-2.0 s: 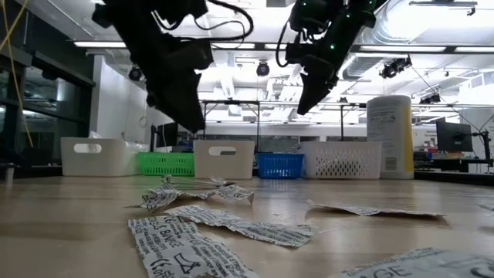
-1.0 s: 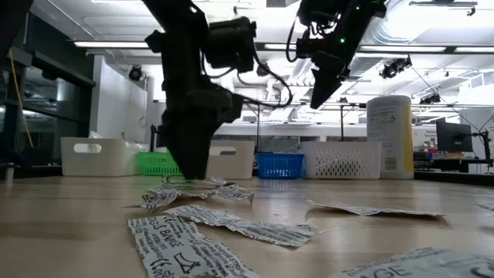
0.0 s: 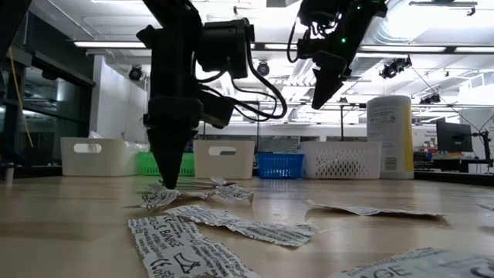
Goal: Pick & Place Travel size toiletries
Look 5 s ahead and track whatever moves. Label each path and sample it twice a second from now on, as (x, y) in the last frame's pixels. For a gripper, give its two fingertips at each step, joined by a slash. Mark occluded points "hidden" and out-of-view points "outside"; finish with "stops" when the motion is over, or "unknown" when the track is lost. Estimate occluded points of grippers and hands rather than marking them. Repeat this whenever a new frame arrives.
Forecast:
metal tweezers: (193, 185) (230, 173) (264, 157) (293, 136) (303, 126) (306, 122) (301, 118) (288, 118) (274, 127) hidden hidden
robot's left gripper: (168, 189)/(169, 190) (198, 185)/(198, 186) (253, 166)/(253, 167) (281, 146)/(282, 147) (296, 133)/(297, 134) (296, 133)/(297, 133) (288, 138)/(291, 139) (224, 133)/(227, 137) (192, 111)/(196, 113) (185, 115)/(190, 117) (183, 120)/(187, 121)
robot's right gripper: (315, 109)/(317, 109) (333, 127)/(334, 126) (325, 139)/(323, 140) (323, 137)/(320, 139) (309, 113)/(306, 119) (308, 115)/(307, 117) (308, 116)/(308, 116) (294, 98)/(295, 98) (279, 120)/(281, 120) (275, 132)/(285, 131) (283, 108)/(289, 112)

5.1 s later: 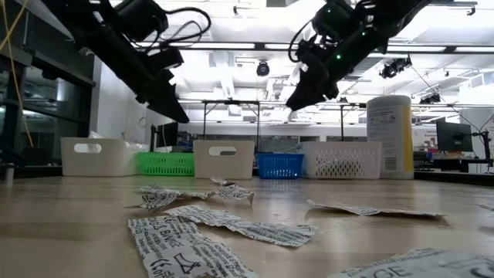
small white packet: (222, 182) (222, 182) (222, 182) (222, 182) (221, 182) (218, 180) (206, 157) (210, 109) (216, 132) (222, 150) hidden
robot's left gripper: (184, 122)/(188, 122) (205, 135)/(211, 136) (213, 150)/(224, 150) (220, 166)/(231, 166) (212, 176)/(223, 179) (207, 187)/(215, 189) (201, 175)/(201, 176) (213, 108)/(213, 108) (221, 138)/(221, 138) (224, 144)/(225, 146) (212, 127)/(214, 128)
robot's right gripper: (287, 107)/(292, 110) (295, 111)/(298, 114) (312, 113)/(314, 114) (321, 113)/(323, 115) (321, 112)/(323, 114) (321, 113)/(323, 115) (321, 113)/(323, 115) (323, 115)/(325, 116) (322, 113)/(323, 115) (324, 116)/(326, 117) (325, 116)/(327, 118)

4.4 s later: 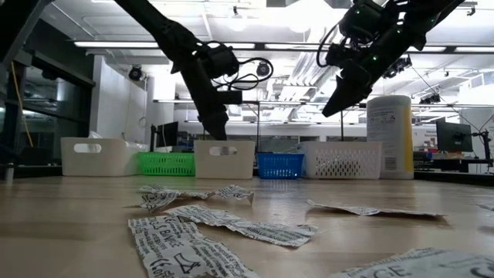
robot's left gripper: (225, 144)/(225, 146) (217, 131)/(218, 133) (198, 122)/(201, 123) (164, 130)/(169, 131) (126, 140)/(130, 141) (149, 136)/(156, 131) (153, 167)/(164, 162) (155, 180)/(166, 176) (157, 186)/(168, 186) (152, 195)/(162, 197) (131, 212)/(138, 215)
robot's right gripper: (323, 115)/(325, 116) (324, 116)/(327, 118) (325, 117)/(327, 119) (327, 117)/(329, 119) (339, 126)/(339, 130) (353, 121)/(350, 125) (355, 119)/(352, 122) (356, 119)/(352, 122) (357, 120)/(354, 123) (359, 122)/(355, 125) (365, 125)/(360, 127)

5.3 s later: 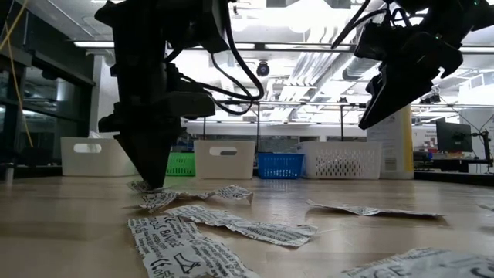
printed bandage packet: (155, 188) (191, 168) (218, 136) (227, 124) (227, 141) hidden hidden hidden hidden hidden hidden
robot's left gripper: (128, 214)/(129, 214) (181, 161)/(181, 161) (209, 124)/(209, 124) (216, 119)/(216, 119) (218, 139)/(220, 139) (216, 132)/(224, 132) (209, 124)/(215, 126) (184, 124)/(191, 125) (166, 120)/(172, 119) (136, 128)/(138, 124) (70, 119)/(63, 107)
robot's right gripper: (365, 125)/(361, 128) (328, 103)/(327, 104) (322, 110)/(323, 111) (319, 109)/(320, 110) (319, 109)/(320, 110) (323, 114)/(324, 114) (332, 122)/(332, 123) (342, 129)/(340, 129) (348, 130)/(344, 131) (358, 134)/(352, 135) (363, 135)/(356, 137)

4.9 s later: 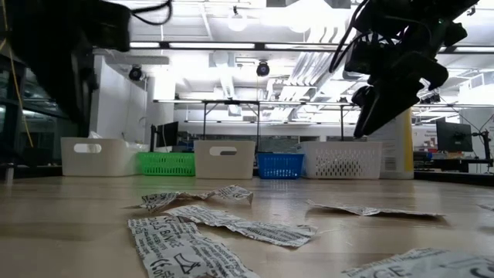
white bandage packet: hidden hidden hidden hidden hidden hidden hidden hidden (197, 104) (225, 122) hidden
robot's left gripper: (83, 122)/(76, 112) (33, 132)/(24, 120) outside outside outside outside outside (15, 190)/(14, 190) (202, 88)/(202, 88) (223, 115)/(223, 115) (223, 134)/(223, 134)
robot's right gripper: (363, 134)/(356, 137) (364, 135)/(357, 137) (370, 139)/(362, 140) (375, 142)/(366, 143) (379, 142)/(369, 142) (383, 141)/(372, 142) (383, 141)/(372, 142) (387, 143)/(376, 144) (373, 138)/(363, 138) (369, 136)/(359, 136) (365, 137)/(355, 135)

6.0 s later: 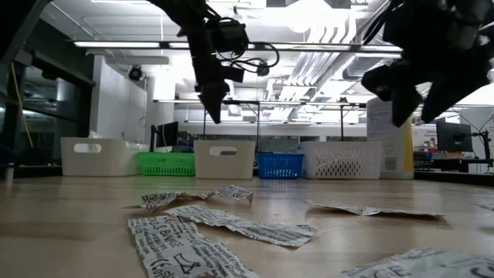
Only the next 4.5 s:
flat bandage packet: (489, 207) (489, 207) (489, 207) (489, 207) (490, 207) (490, 205) (491, 204) hidden (386, 126) (296, 110)
robot's left gripper: (215, 121)/(217, 123) (197, 119)/(198, 121) (186, 105)/(188, 107) (186, 103)/(188, 104) (185, 103)/(188, 105) (185, 103)/(187, 105) (185, 103)/(187, 105) (185, 103)/(187, 105) (186, 103)/(188, 105) (208, 119)/(211, 120)
robot's right gripper: (418, 122)/(395, 126) outside/(473, 123) outside outside outside outside outside outside (384, 115)/(384, 115) (292, 104)/(292, 104)

